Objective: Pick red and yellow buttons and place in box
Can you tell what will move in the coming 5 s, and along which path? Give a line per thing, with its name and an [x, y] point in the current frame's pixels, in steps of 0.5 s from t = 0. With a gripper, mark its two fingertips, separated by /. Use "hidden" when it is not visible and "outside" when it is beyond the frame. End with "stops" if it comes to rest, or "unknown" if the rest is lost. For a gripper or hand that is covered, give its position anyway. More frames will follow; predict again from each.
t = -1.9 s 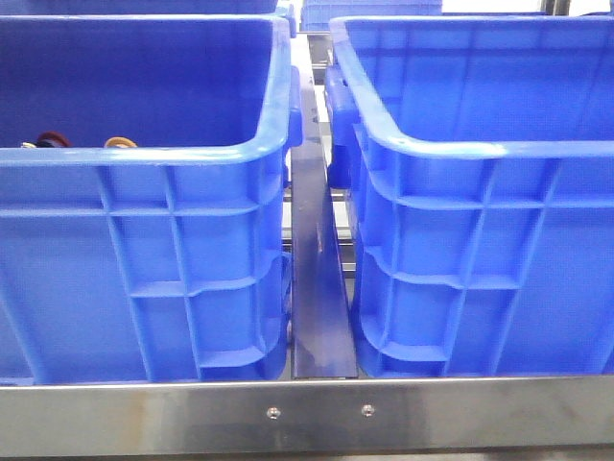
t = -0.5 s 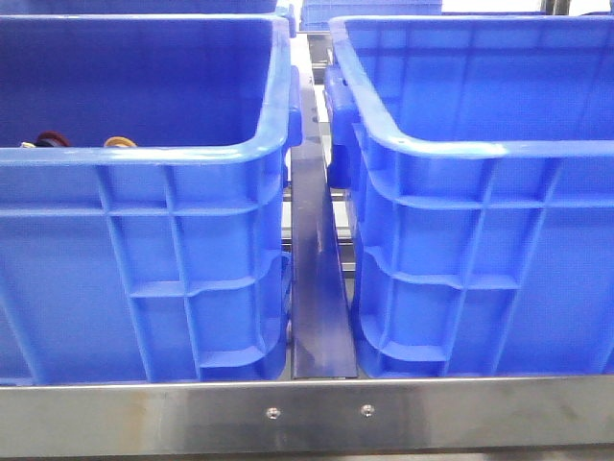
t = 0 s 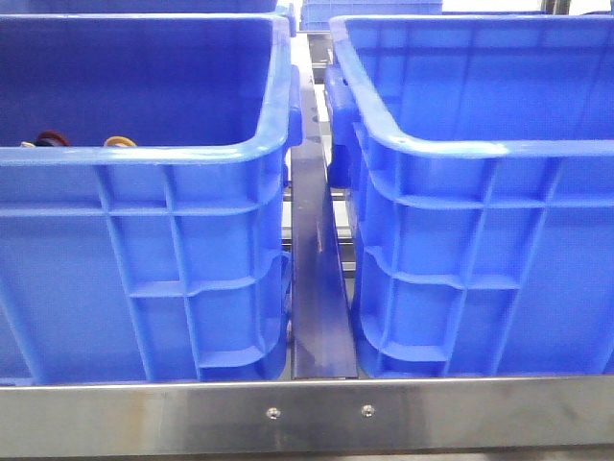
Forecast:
red push button: [40, 151] [40, 151] [40, 151] [39, 144] [36, 134] [125, 0] [236, 10] [310, 22] [309, 26] [309, 27] [312, 36]
left gripper: outside [0, 125]/[36, 124] [2, 152]/[40, 151] [3, 161]/[41, 159] [1, 102]/[27, 99] [57, 28]/[74, 18] [219, 38]/[251, 18] [290, 51]/[326, 30] [290, 55]/[326, 34] [290, 55]/[326, 34] [292, 64]/[328, 45]

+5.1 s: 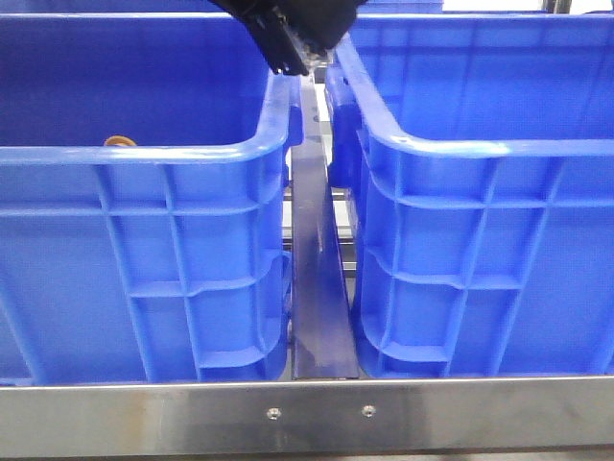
red push button: [313, 38] [314, 40] [314, 39] [314, 37] [350, 24] [415, 23] [441, 67] [467, 111] [483, 137] stops
left gripper: [293, 66]/[329, 47] [294, 68]/[330, 49] [293, 67]/[330, 47] [293, 66]/[329, 46] [281, 61]/[340, 48] [263, 55]/[356, 52] stops
right gripper: outside outside outside outside [328, 4]/[345, 15] outside outside outside [474, 115]/[505, 123] [465, 101]/[521, 110] [493, 27]/[556, 37]

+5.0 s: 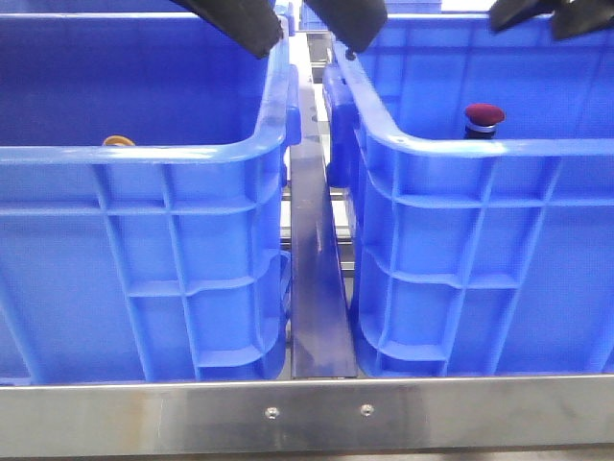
yellow push button: [110, 156] [110, 156] [110, 156] [110, 156] [110, 156] [110, 156] [111, 126] [136, 14] [246, 10] [294, 11] [303, 12]
left gripper: [264, 55]/[357, 51] [264, 55]/[357, 51] [161, 72]/[244, 68] [33, 94]/[102, 89] [19, 129]/[99, 126] [52, 159]/[101, 156] [70, 144]/[104, 140] [115, 38]/[149, 27] [230, 27]/[270, 13] [277, 29]/[323, 13] [286, 29]/[334, 13]

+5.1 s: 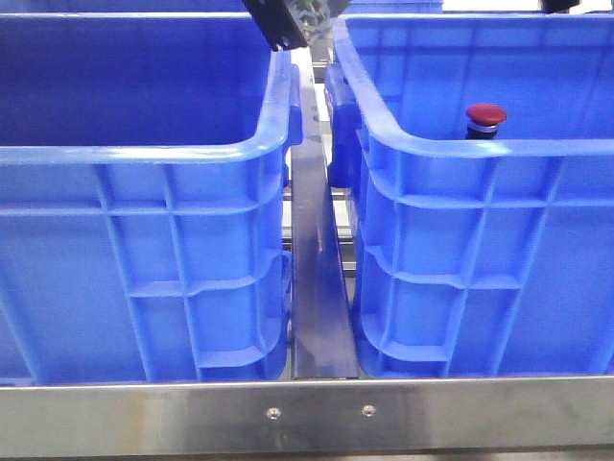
yellow push button: [303, 12] [302, 12] [315, 9] [506, 36] [583, 79] [591, 111] [597, 138] stops
left gripper: [286, 29]/[334, 13] [285, 29]/[333, 13] [236, 16]/[336, 5] [235, 16]/[331, 0] [237, 14]/[332, 0] [240, 11]/[334, 0] [242, 8]/[336, 0] [242, 8]/[336, 0] [242, 8]/[336, 0] outside outside
right gripper: outside outside outside [587, 19]/[612, 33] [587, 41]/[612, 54] [586, 78]/[612, 89] [583, 110]/[612, 119] [572, 114]/[612, 121] [571, 88]/[612, 96] outside outside

